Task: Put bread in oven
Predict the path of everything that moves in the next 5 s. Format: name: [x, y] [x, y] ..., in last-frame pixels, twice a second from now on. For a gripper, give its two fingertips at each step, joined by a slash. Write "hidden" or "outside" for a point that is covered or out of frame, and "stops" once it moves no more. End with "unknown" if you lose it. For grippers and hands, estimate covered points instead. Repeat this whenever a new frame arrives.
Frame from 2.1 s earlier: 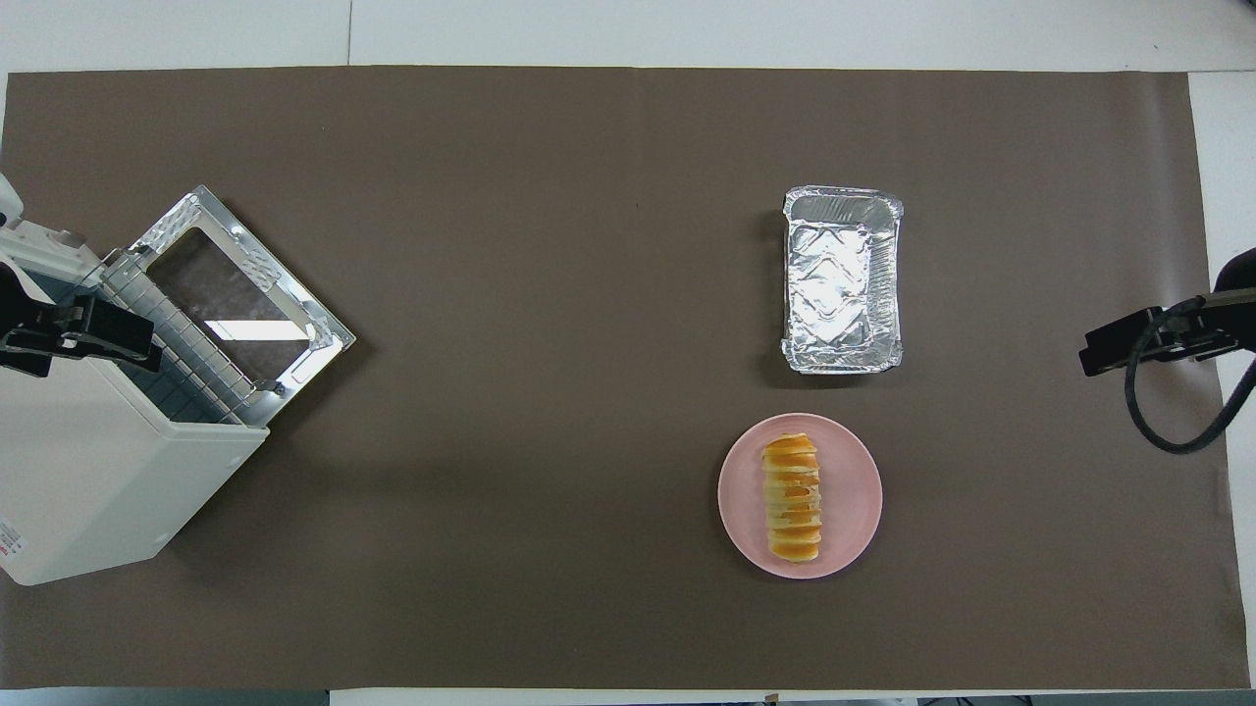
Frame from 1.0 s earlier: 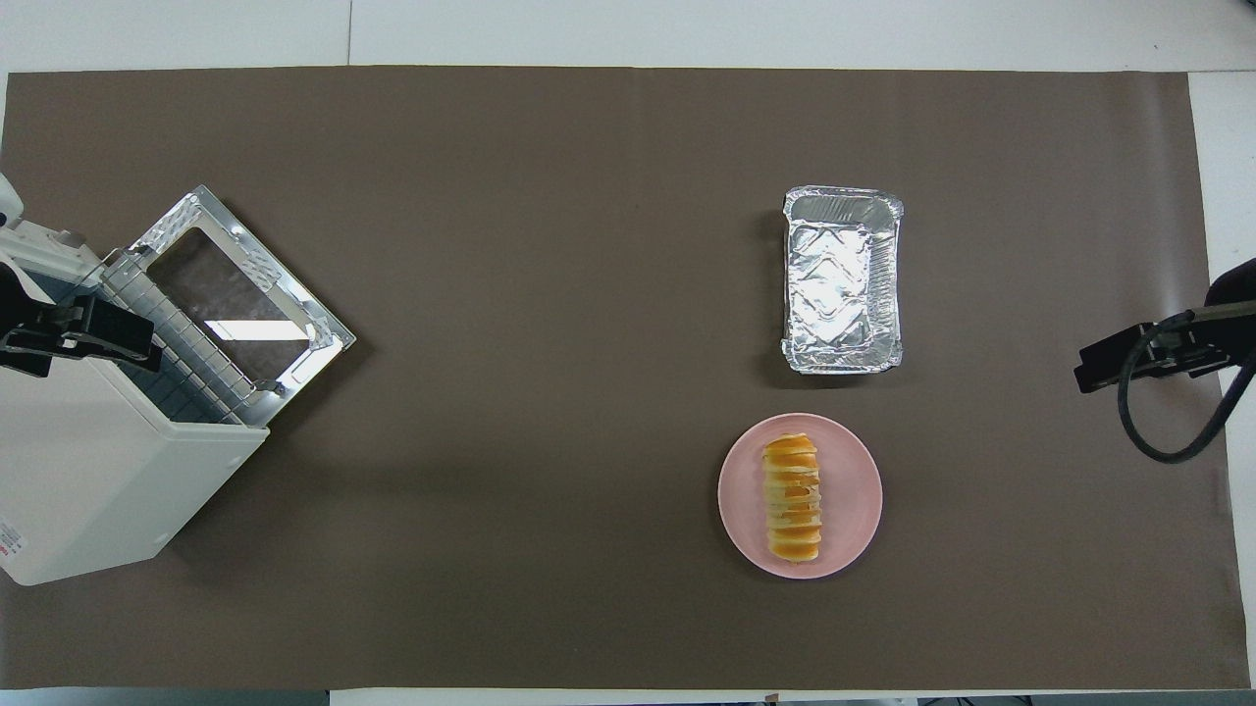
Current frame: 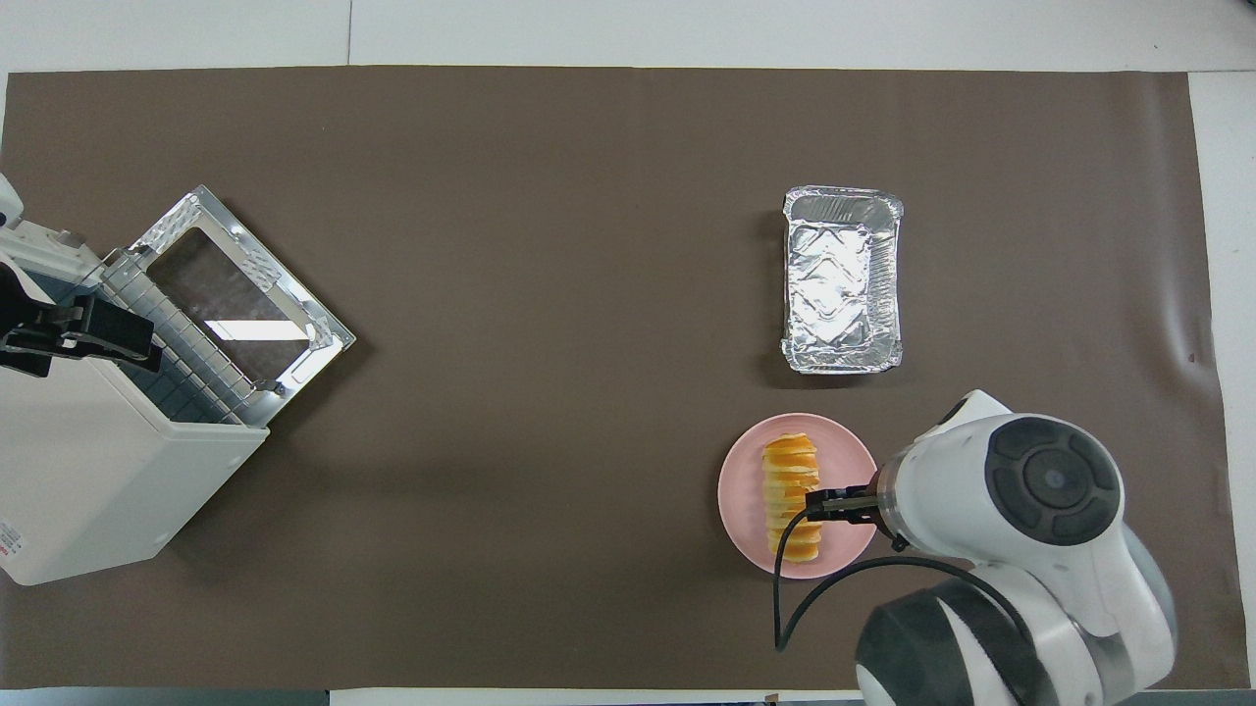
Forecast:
ridged golden bread roll: [791, 498] [791, 498] [790, 498] [789, 495] [791, 486] [814, 437] [850, 346] [849, 267] [836, 263] stops
robot's right gripper: [911, 503]/[827, 506] [851, 480]/[778, 481] [839, 471]/[769, 473] [812, 474]/[767, 476] [792, 464]/[783, 464] [830, 393]/[821, 393] [857, 310]/[847, 310] [849, 252]/[841, 251] [838, 240]/[831, 240] [844, 250]/[810, 250] [894, 256]/[823, 254]

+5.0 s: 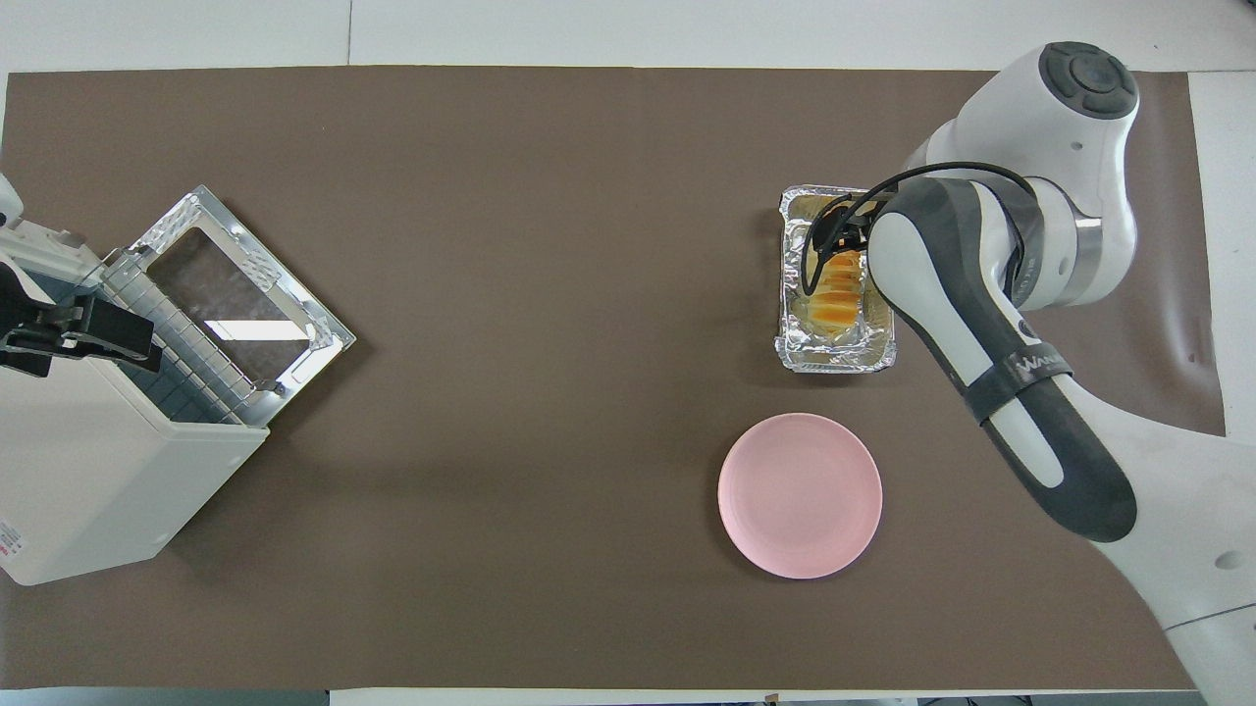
ridged golden bread roll: [834, 273] [834, 273] [834, 273] [841, 276] [830, 256] [683, 265] [551, 312] [529, 341] stops
aluminium foil tray: [836, 278] [836, 278] [838, 280] [843, 288] [825, 268] [673, 276] [536, 323] [517, 353] stops
robot's left gripper: [147, 359]/[41, 365] [147, 359]/[41, 365] [147, 359]/[41, 365] [147, 359]/[41, 365] [147, 359]/[41, 365] [147, 359]/[41, 365] [147, 359]/[41, 365] [147, 359]/[41, 365] [147, 359]/[41, 365] [147, 360]/[42, 366] [184, 344]/[76, 351]
robot's right gripper: [894, 256]/[823, 254] [935, 281]/[868, 286] [912, 294]/[872, 299] [892, 295]/[891, 295] [890, 278]/[889, 278] [733, 282]/[731, 282] [569, 346]/[568, 346] [573, 374]/[572, 374] [597, 375]/[555, 372] [715, 310]/[637, 293] [996, 285]/[905, 295]

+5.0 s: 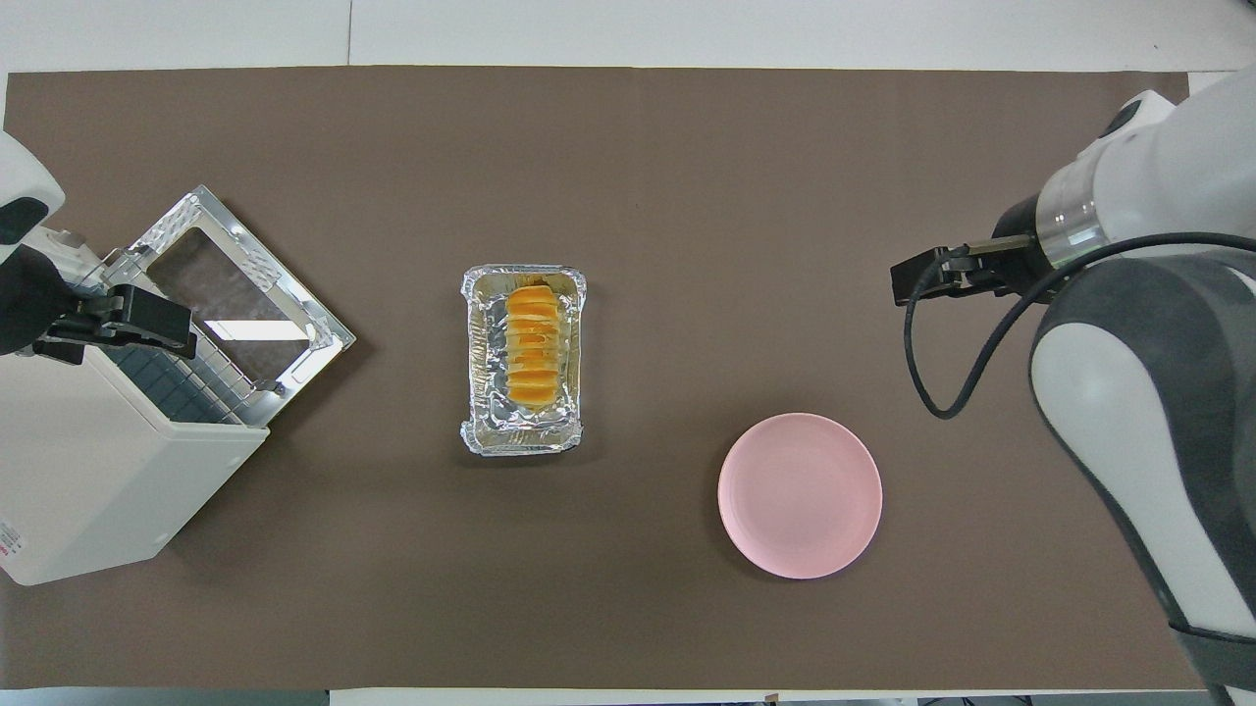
ridged golden bread roll: [532, 345] [532, 345] [532, 345] [532, 345] hidden hidden hidden hidden hidden [349, 277] [223, 295]
aluminium foil tray: [524, 359] [524, 359] [524, 359] [524, 359] [524, 359] [524, 359] [524, 359] [522, 361] [494, 364] [359, 303] [208, 312]
robot's left gripper: [184, 344]/[76, 351] [384, 266]/[289, 273] [562, 256]/[484, 264] [605, 323]/[535, 333] [620, 348]/[551, 356] [606, 359]/[551, 365] [613, 352]/[561, 360] [590, 366]/[582, 368] [562, 361]/[560, 361] [377, 252]/[376, 253] [257, 270]/[256, 271]
robot's right gripper: [996, 285]/[905, 295] [1117, 326]/[1021, 342] [1143, 317]/[1046, 331] [1145, 316]/[1048, 330] [1172, 303]/[1070, 318] [1168, 310]/[1066, 323] stops

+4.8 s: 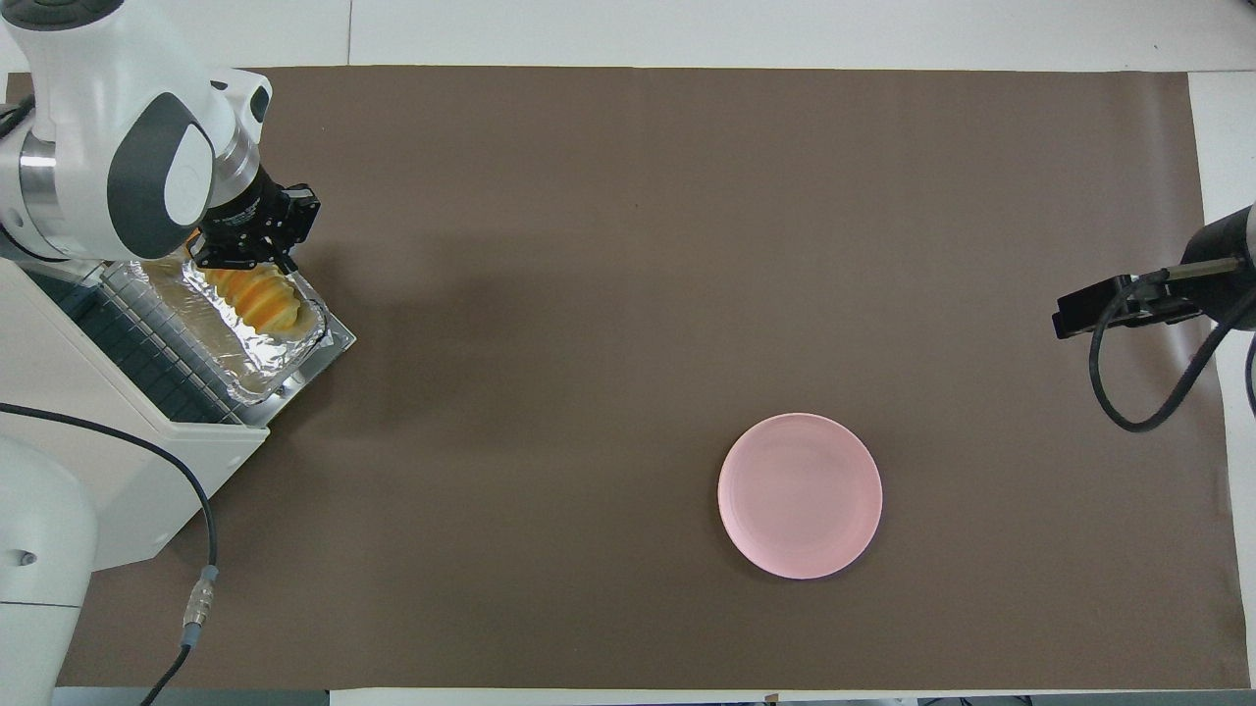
ridged golden bread roll: [245, 286] [190, 309] [158, 322] [137, 330] stops
aluminium foil tray: [230, 304] [176, 324] [148, 329] [128, 329] stops
robot's left gripper: [293, 260]/[291, 261] [226, 292]/[225, 293] [191, 300]/[189, 301] [174, 309]/[173, 309] [174, 320]/[172, 320] [178, 320]/[166, 326] [201, 277]/[127, 314] [176, 219]/[92, 263] [108, 305]/outside [97, 366]/outside [99, 357]/outside

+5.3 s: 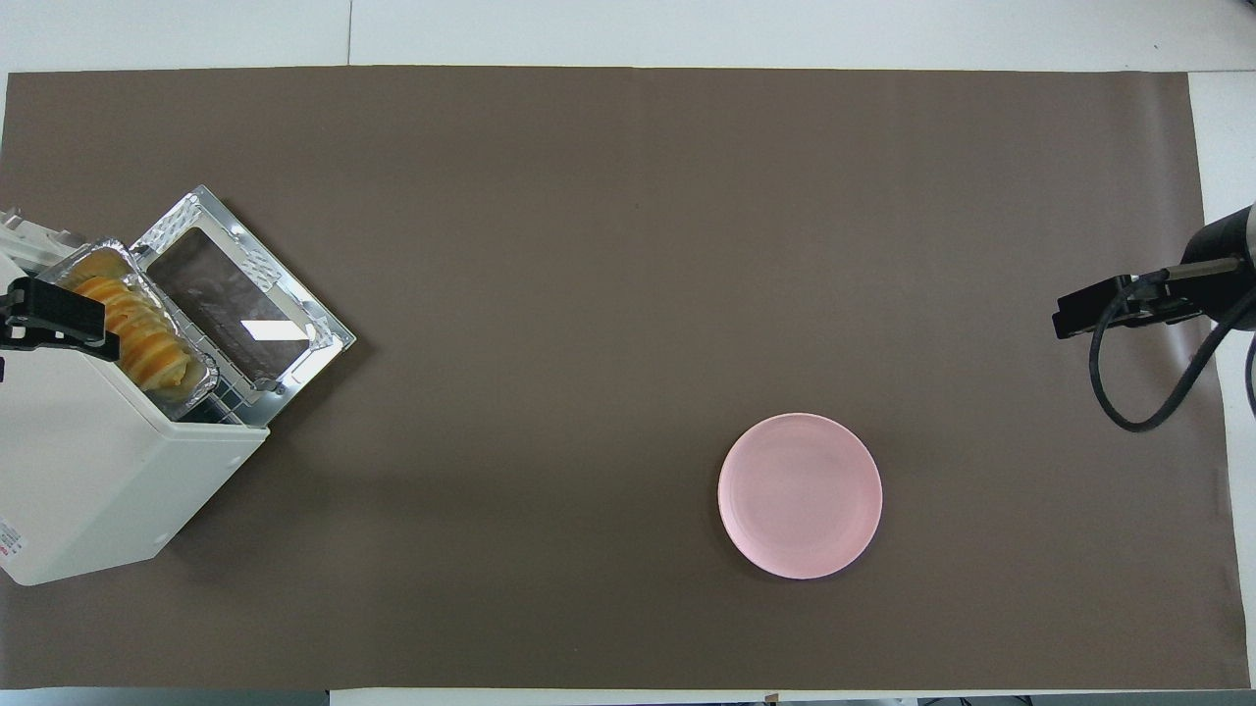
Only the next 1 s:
robot's left gripper: [102, 349]/outside [123, 352]/[14, 366] [143, 357]/[37, 368]

